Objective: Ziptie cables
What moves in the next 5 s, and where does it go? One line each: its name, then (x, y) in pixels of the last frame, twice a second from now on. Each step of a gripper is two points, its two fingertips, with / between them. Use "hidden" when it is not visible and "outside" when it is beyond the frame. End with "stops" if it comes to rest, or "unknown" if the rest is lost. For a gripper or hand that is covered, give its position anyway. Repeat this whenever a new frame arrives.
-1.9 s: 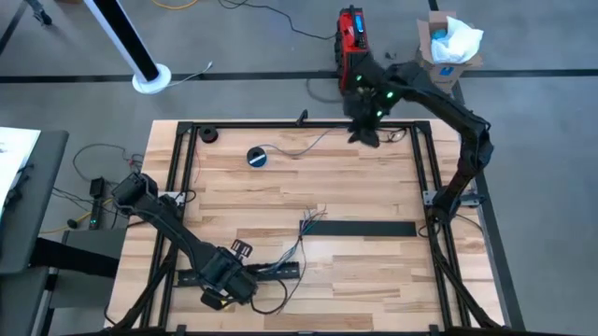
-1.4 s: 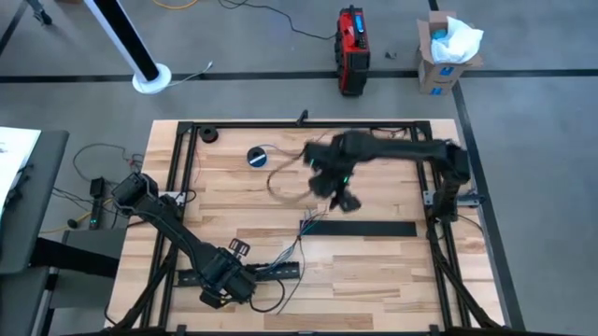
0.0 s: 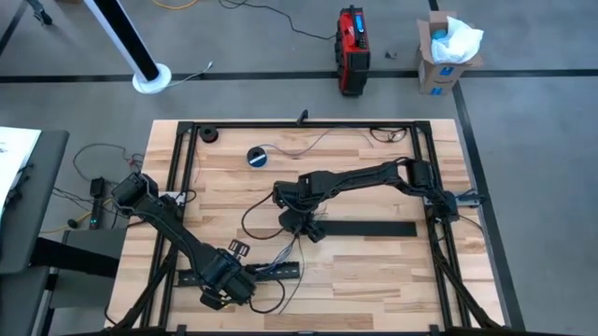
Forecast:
black zip tie: (301, 276) (301, 276) (303, 280) (304, 290) (304, 294) (305, 298) (305, 298) (305, 300) (307, 300) (312, 299) (317, 298)
left gripper: (254, 273)/(251, 278) (254, 273)/(251, 278) (254, 273)/(251, 278) (251, 273)/(249, 277) (247, 273)/(244, 278) (244, 273)/(241, 278) (243, 271)/(240, 275) (251, 271)/(248, 276) (260, 273)/(257, 277) (264, 270)/(262, 275) (268, 265)/(265, 271)
right gripper: (292, 233)/(306, 233) (294, 238)/(304, 239) (296, 246)/(302, 247) (298, 251)/(304, 252) (297, 259)/(302, 260) (295, 265)/(301, 266) (295, 265)/(300, 266) (298, 270)/(304, 271) (304, 270)/(309, 271) (307, 268)/(316, 269) (309, 269)/(325, 270)

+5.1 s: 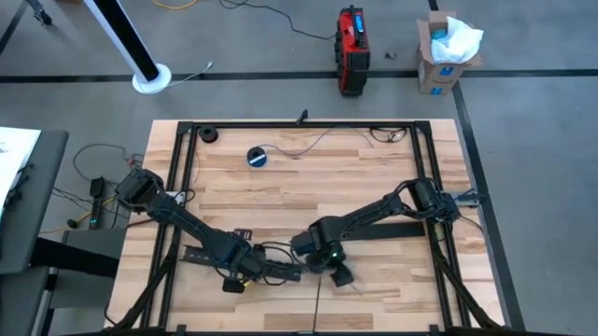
black slotted cable duct: (242, 264) (241, 261) (240, 258) (239, 257) (239, 257) (239, 257) (239, 257) (239, 257) (241, 252) (246, 233) (246, 232)
bundle of coloured wires: (278, 266) (274, 264) (270, 262) (267, 260) (267, 260) (267, 260) (267, 260) (267, 260) (268, 256) (272, 241) (272, 241)
black zip tie: (318, 298) (312, 297) (305, 296) (302, 296) (302, 296) (302, 296) (302, 296) (302, 296) (303, 294) (306, 286) (306, 286)
left gripper: (268, 264)/(265, 270) (263, 262)/(260, 267) (258, 259)/(255, 265) (255, 257)/(252, 264) (259, 255)/(254, 266) (260, 255)/(257, 271) (254, 262)/(259, 277) (250, 266)/(262, 280) (250, 260)/(266, 266) (251, 247)/(264, 249) (256, 249)/(266, 250)
right gripper: (309, 269)/(327, 271) (324, 242)/(338, 250) (338, 214)/(349, 228) (348, 198)/(357, 215) (366, 190)/(373, 192) (383, 185)/(391, 171) (370, 205)/(384, 200) (361, 220)/(379, 225) (371, 217)/(379, 228) (370, 220)/(375, 231) (354, 215)/(358, 232)

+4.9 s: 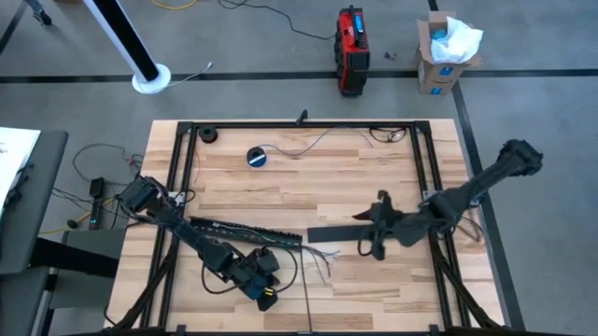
left gripper: (256, 249)/(266, 250) (252, 246)/(264, 247) (248, 243)/(261, 244) (245, 240)/(258, 241) (242, 237)/(255, 237) (239, 235)/(252, 235) (239, 236)/(251, 236) (242, 240)/(253, 241) stops
right gripper: (352, 217)/(357, 234) (363, 202)/(365, 217) (373, 187)/(373, 199) (381, 173)/(380, 183) (381, 166)/(379, 176) (372, 175)/(371, 190) (358, 188)/(359, 206) (340, 206)/(342, 225) (322, 222)/(326, 244) (317, 227)/(320, 245) (318, 224)/(318, 243)

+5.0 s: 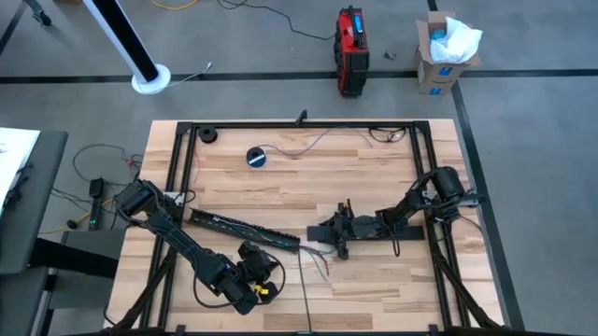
left gripper: (244, 243)/(253, 245) (250, 242)/(262, 246) (264, 240)/(272, 247) (278, 239)/(282, 247) (290, 238)/(291, 247) (290, 238)/(291, 247) (295, 239)/(294, 249) (301, 237)/(301, 250) (308, 253)/(308, 266) (304, 261)/(303, 277) (292, 246)/(289, 261)
right gripper: (318, 224)/(318, 243) (320, 224)/(319, 242) (325, 225)/(323, 243) (330, 225)/(327, 245) stops

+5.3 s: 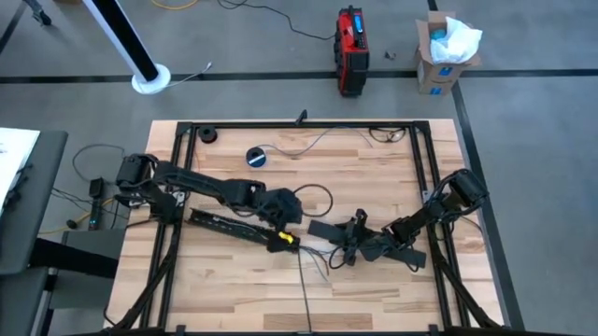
black slotted cable duct: (245, 230) (245, 230) (245, 230) (244, 230) (244, 231) (243, 233) (242, 236) (241, 238) stops
left gripper: (285, 233)/(281, 245) (300, 232)/(295, 249) (300, 231)/(296, 249) (299, 235)/(297, 248) (298, 240)/(297, 248) (297, 246)/(295, 251) stops

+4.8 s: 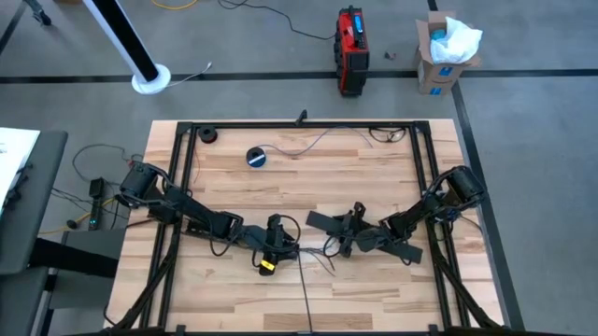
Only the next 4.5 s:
bundle of coloured wires: (270, 245) (269, 251) (264, 258) (267, 251) (270, 244) (270, 241) stops
black zip tie: (304, 289) (303, 293) (298, 301) (301, 295) (304, 289) (304, 287) stops
left gripper: (299, 246)/(297, 251) (296, 253)/(294, 258) (290, 266)/(288, 271) (295, 256)/(293, 261) (301, 246)/(299, 251) (301, 240)/(299, 248) (300, 235)/(299, 246) (300, 232)/(298, 245) (293, 233)/(290, 245) (289, 234)/(287, 245)

